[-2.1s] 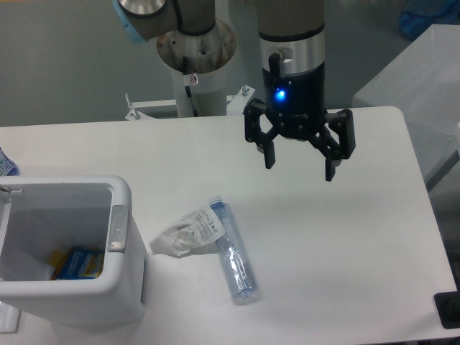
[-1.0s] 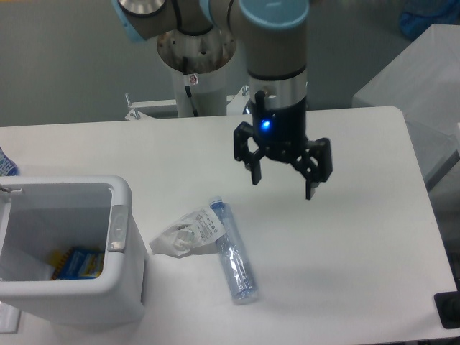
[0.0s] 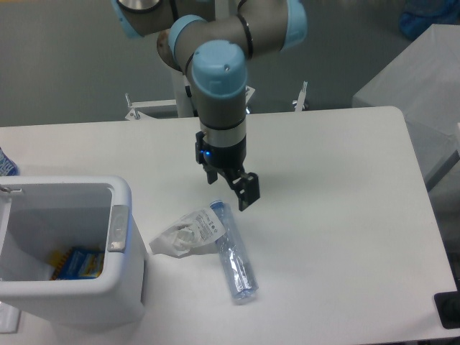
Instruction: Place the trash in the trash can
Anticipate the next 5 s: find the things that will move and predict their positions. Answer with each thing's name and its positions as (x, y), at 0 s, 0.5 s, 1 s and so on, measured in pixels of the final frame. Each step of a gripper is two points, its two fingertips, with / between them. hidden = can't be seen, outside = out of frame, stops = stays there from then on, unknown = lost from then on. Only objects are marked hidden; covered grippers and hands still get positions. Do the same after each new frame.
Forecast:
crumpled white plastic wrapper: (189, 234) (189, 234) (189, 234) (189, 234) (187, 234) (184, 234) (186, 235) (194, 237) (181, 236) (135, 231) (90, 226)
gripper: (246, 207)/(216, 183) (221, 212)/(201, 183) (204, 225)/(183, 196) (201, 229)/(180, 202) (201, 232)/(181, 207) (199, 232)/(185, 216) (196, 230)/(190, 223) (201, 230)/(196, 225) (231, 233)/(223, 228) (228, 231)/(217, 227) (120, 215)/(107, 208)

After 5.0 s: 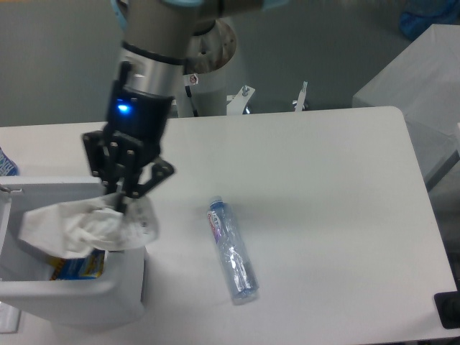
crumpled white plastic wrapper: (90, 226) (61, 226) (64, 247) stops
gripper: (120, 215)/(107, 208) (75, 205)/(59, 195) (87, 207)/(41, 182) (189, 214)/(130, 202) (265, 248)/(214, 246) (278, 266)/(234, 270) (275, 275)/(234, 281) (271, 280)/(232, 286) (263, 283)/(224, 287) (265, 283)/(227, 288) (262, 284)/(229, 288)

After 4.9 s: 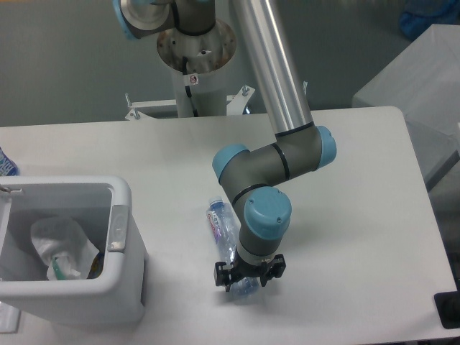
clear plastic bottle: (234, 252) (234, 252) (234, 251) (235, 248) (248, 255) (255, 270) (240, 277) (172, 249) (94, 239) (52, 249) (51, 251)
gripper: (263, 284)/(229, 288) (262, 284)/(230, 289) (260, 285)/(232, 289) (258, 285)/(233, 288) (274, 287)/(246, 291) (306, 316)/(270, 326) (295, 312)/(249, 322) (209, 275)/(156, 279) (125, 271)/(68, 270) (65, 284)/(11, 278) (56, 290)/(3, 284)

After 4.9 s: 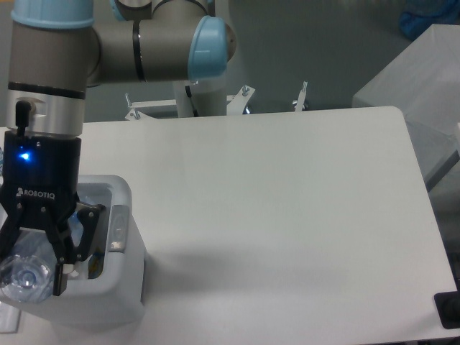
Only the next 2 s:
crumpled white plastic wrapper: (64, 249) (55, 252) stops
clear plastic bottle: (45, 256) (70, 233) stops
gripper: (59, 291)/(5, 285) (59, 289)/(3, 282) (71, 276)/(11, 268) (201, 277)/(130, 278) (265, 252)/(202, 252)

